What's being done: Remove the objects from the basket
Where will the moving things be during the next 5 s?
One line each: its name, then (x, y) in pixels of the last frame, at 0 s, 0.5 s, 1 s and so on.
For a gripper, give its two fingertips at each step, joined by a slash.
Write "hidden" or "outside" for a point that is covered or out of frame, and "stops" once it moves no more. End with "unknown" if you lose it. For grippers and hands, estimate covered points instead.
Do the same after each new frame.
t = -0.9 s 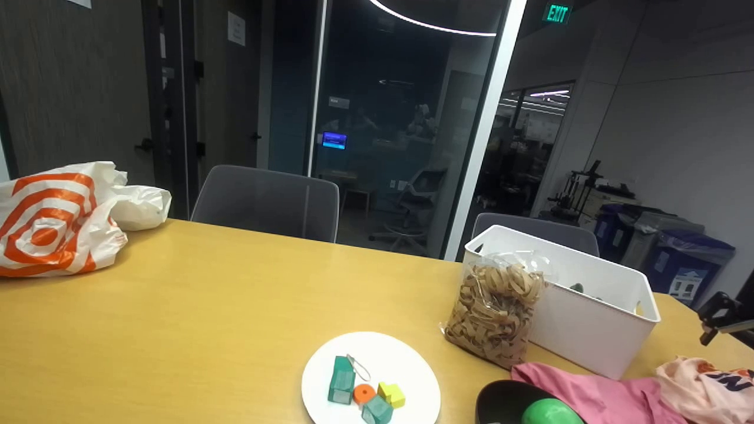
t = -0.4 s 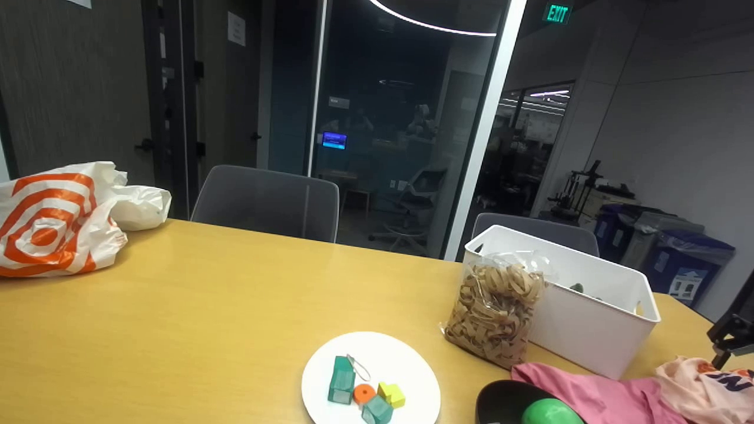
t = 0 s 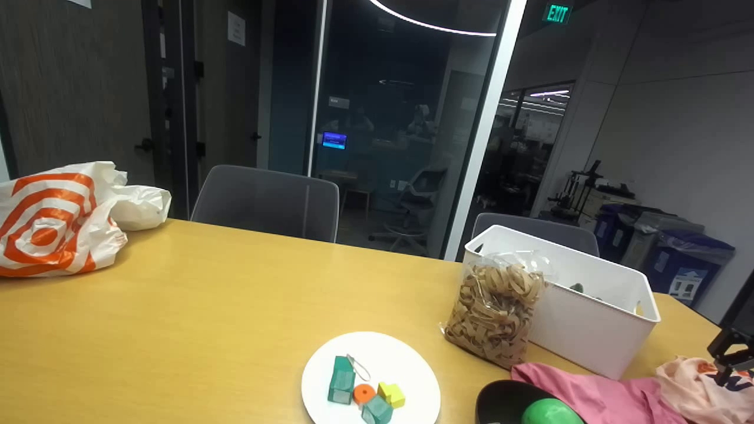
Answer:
peach printed shirt: (714, 393) (714, 393) (711, 395) (708, 395) (706, 395) (704, 395) (703, 390) (703, 377) stops
gripper: outside/(722, 386) outside/(725, 421) outside outside/(705, 421) outside/(686, 418) outside (689, 393)/(685, 391) (676, 349)/(672, 345) (644, 319)/(640, 316) (648, 316)/(637, 306) (698, 344)/(660, 316)

